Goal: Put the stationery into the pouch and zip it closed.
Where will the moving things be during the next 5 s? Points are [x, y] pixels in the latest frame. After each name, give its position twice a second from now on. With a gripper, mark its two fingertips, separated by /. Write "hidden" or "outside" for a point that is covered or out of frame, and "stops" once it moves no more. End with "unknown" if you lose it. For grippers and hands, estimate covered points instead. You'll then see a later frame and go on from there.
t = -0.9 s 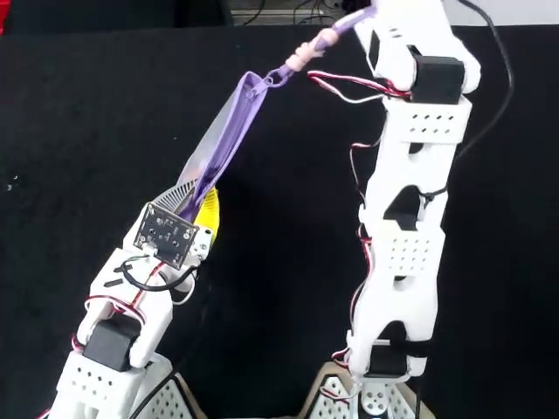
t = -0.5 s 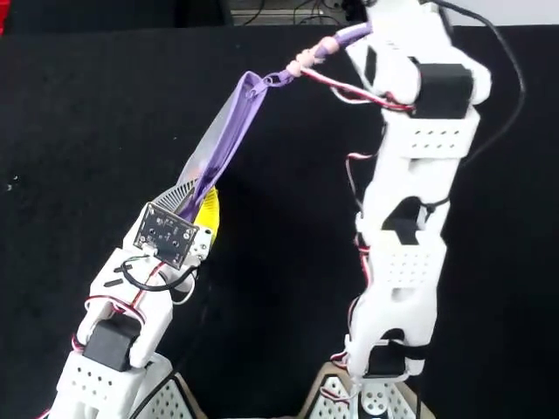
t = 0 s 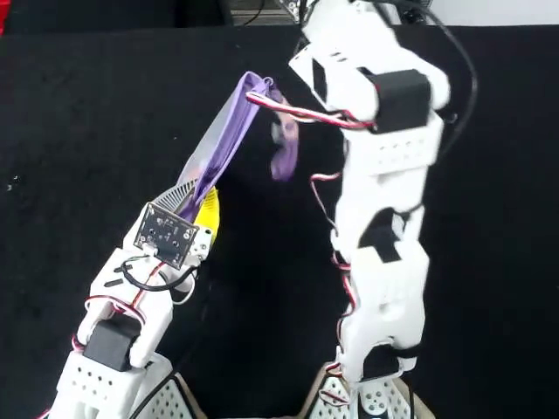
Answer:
purple mesh zipper pouch: [219, 147] [236, 174] [252, 199] [226, 238] [218, 247] stops
left gripper: [200, 178]/[214, 186] [220, 197]/[233, 205] [179, 183]/[209, 190] [123, 193]/[137, 196] [130, 211]/[139, 212] [149, 237]/[156, 239] [151, 257]/[158, 259] [153, 266]/[160, 268] [153, 271]/[160, 273] stops
right gripper: [313, 21]/[348, 12] [422, 52]/[454, 46] [453, 106]/[474, 103] [434, 159]/[446, 157] [418, 188]/[428, 186] [398, 208]/[407, 207] [373, 237]/[381, 236] [367, 251]/[375, 249] [367, 258]/[375, 256] stops

